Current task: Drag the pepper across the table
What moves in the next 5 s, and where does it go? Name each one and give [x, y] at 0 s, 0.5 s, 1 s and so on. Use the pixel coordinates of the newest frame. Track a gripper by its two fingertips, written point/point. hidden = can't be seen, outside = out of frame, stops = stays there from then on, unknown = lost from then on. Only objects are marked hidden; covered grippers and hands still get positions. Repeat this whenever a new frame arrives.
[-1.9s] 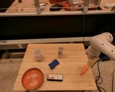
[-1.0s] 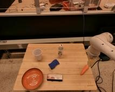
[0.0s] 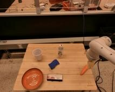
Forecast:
robot's right gripper: [88, 69]/[83, 56] [87, 71]/[82, 58] [86, 72]/[82, 60] [86, 74]/[81, 61] [85, 74]/[80, 62] [85, 75]/[79, 63] [84, 75]/[78, 64] [84, 76]/[78, 64] [84, 75]/[78, 64] stops

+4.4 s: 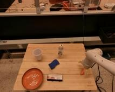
robot's right gripper: [84, 75]/[78, 64] [84, 75]/[78, 64] [85, 75]/[79, 64] [85, 74]/[79, 64] [86, 74]/[79, 63] [86, 74]/[79, 63] [86, 73]/[79, 63] [86, 73]/[79, 62] [87, 72]/[79, 62] stops

